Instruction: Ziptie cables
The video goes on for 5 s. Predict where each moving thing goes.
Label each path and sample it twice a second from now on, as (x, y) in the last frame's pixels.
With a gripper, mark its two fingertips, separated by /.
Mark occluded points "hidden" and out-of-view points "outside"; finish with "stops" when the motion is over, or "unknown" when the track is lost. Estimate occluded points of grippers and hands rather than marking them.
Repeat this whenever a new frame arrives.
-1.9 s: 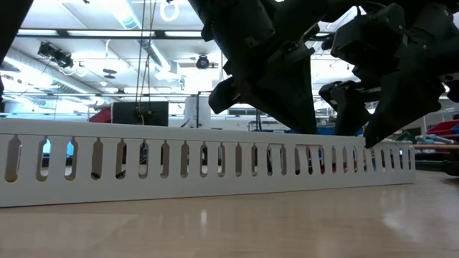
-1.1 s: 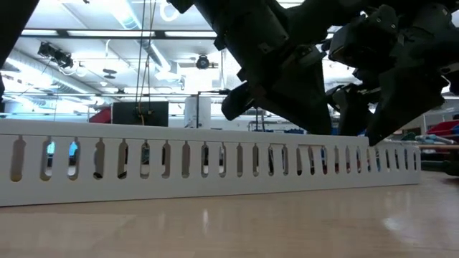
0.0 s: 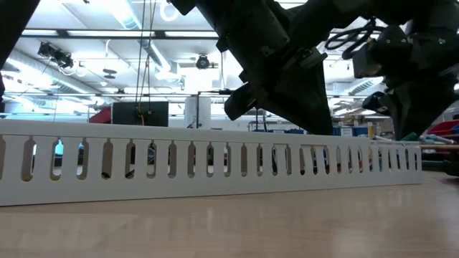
white slotted cable duct: (214, 163) (211, 163) (208, 164) (208, 166) (221, 164) (232, 162) (236, 161) (239, 161) stops
green cable: (410, 138) (405, 138) (400, 138) (402, 138) (402, 132) (390, 127) (371, 126) (352, 126) (370, 125) (376, 125) (376, 125)
yellow cable: (370, 132) (365, 132) (360, 133) hidden (386, 128) hidden hidden hidden (366, 127) stops
robot's left gripper: (323, 150)/(323, 150) (323, 150)/(323, 150) (322, 157)/(322, 157) (339, 180)/(339, 180) (342, 184)/(342, 184) (351, 144)/(351, 144) (350, 60)/(350, 60) outside (205, 4)/(205, 4) (87, 29)/(87, 29) (33, 85)/(33, 85)
robot's right gripper: (403, 148)/(403, 148) (408, 190)/(408, 190) (397, 189)/(397, 189) (398, 182)/(398, 182) (408, 179)/(408, 179) (392, 168)/(392, 168) (383, 166)/(383, 166) (363, 142)/(363, 142) (349, 101)/(349, 101) (389, 92)/(389, 92) outside

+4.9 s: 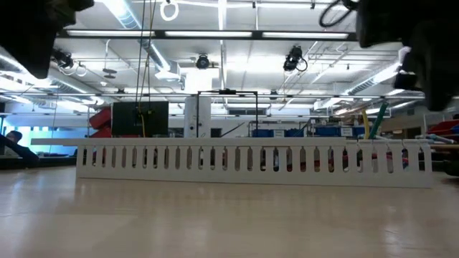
white slotted cable duct: (240, 161) (240, 161) (240, 161) (257, 161) (262, 161) (264, 161) (265, 154) (266, 146) (261, 149) (250, 161) (247, 161)
green cable: (376, 125) (376, 125) (376, 125) (396, 124) (404, 124) (408, 123) (408, 122) (407, 120) (403, 121) (394, 123) (388, 123)
yellow cable: (366, 127) (366, 127) (366, 127) (381, 127) (388, 127) (392, 127) (392, 125) (392, 124) (388, 124) (381, 127) (377, 126)
robot's left gripper: (46, 77)/(46, 77) (18, 118)/(18, 118) (44, 145)/(44, 145) (63, 154)/(63, 154) (63, 155)/(63, 155) (68, 164)/(68, 164) (77, 162)/(77, 162) (68, 153)/(68, 153) (40, 112)/(40, 112) (150, 32)/(150, 30) (199, 79)/(204, 69)
robot's right gripper: (439, 108)/(439, 108) outside outside outside outside outside outside outside outside outside outside

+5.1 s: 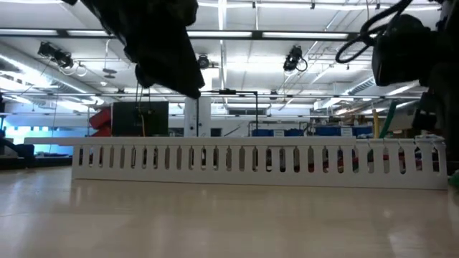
white slotted cable duct: (246, 161) (246, 161) (256, 161) stops
green cable: (387, 123) (387, 123) (408, 122) (409, 121) (410, 121) (410, 121) (410, 121) (408, 121) (407, 122) (408, 122) (412, 121)
yellow cable: (377, 126) (377, 126) (391, 125) stops
robot's left gripper: (200, 93)/(204, 84) (192, 133)/(194, 129) (219, 109)/(218, 105) (274, 92)/(278, 77) (310, 126)/(316, 119) (314, 118)/(327, 111) (334, 89)/(359, 67) (324, 118)/(347, 105) (295, 139)/(310, 131) (287, 142)/(300, 137) (278, 158)/(289, 157)
robot's right gripper: (458, 156)/(458, 156) (421, 92)/(421, 92) (410, 94)/(410, 94) outside outside outside outside outside outside (458, 128)/(458, 144) (445, 121)/(442, 138)

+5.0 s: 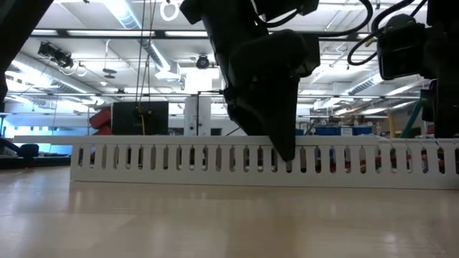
white slotted cable duct: (254, 161) (235, 161) (216, 161) (207, 161) (204, 161) (198, 161) (192, 161) stops
green cable: (412, 121) (398, 123) (384, 124) (376, 124) (372, 123) (366, 124) (359, 126) (356, 125) stops
yellow cable: (392, 125) (376, 127) (361, 128) (353, 128) (349, 127) (344, 126) (339, 125) stops
robot's left gripper: (278, 158)/(289, 157) (278, 159)/(292, 156) (258, 164)/(276, 161) (255, 165)/(275, 161) (247, 167)/(265, 165) (253, 167)/(269, 165) (269, 173)/(289, 170) (270, 172)/(295, 169) (258, 153)/(282, 149) (275, 145)/(308, 133) (276, 145)/(305, 135)
robot's right gripper: (445, 121)/(442, 138) (441, 121)/(439, 138) (401, 124)/(404, 129) (415, 161)/(415, 161) (408, 197)/(408, 197) (388, 191)/(388, 191) (366, 184)/(366, 184) (370, 185)/(370, 185) (385, 194)/(385, 194) stops

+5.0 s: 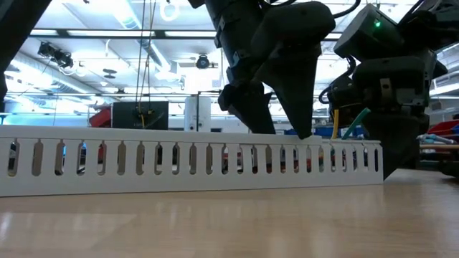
robot's left gripper: (276, 145)/(305, 135) (276, 154)/(302, 148) (285, 138)/(310, 128) (281, 139)/(305, 130) (282, 145)/(306, 138) (283, 145)/(306, 138) (296, 149)/(322, 140) (297, 157)/(322, 149) (308, 148)/(344, 129) (275, 141)/(303, 126) (276, 141)/(303, 126)
robot's right gripper: (386, 191)/(386, 191) (386, 191)/(386, 191) (385, 191)/(385, 191) (385, 191)/(385, 191) (385, 190)/(385, 190) (385, 190)/(385, 190) (380, 186)/(380, 186) stops

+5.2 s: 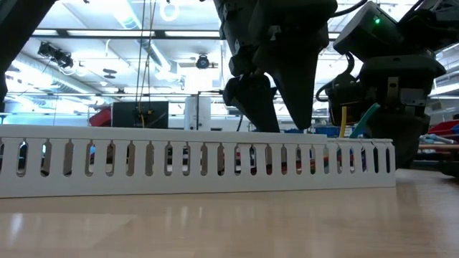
green cable: (362, 123) (362, 123) (362, 123) (362, 123) (362, 123) (362, 123) (364, 122) (369, 121) stops
robot's left gripper: (279, 140)/(304, 126) (279, 140)/(303, 129) (280, 143)/(307, 133) (281, 149)/(310, 139) (284, 144)/(312, 135) (285, 145)/(310, 135) (287, 144)/(309, 135) (290, 146)/(313, 136) (291, 148)/(321, 134) (290, 152)/(317, 142) (290, 154)/(316, 144)

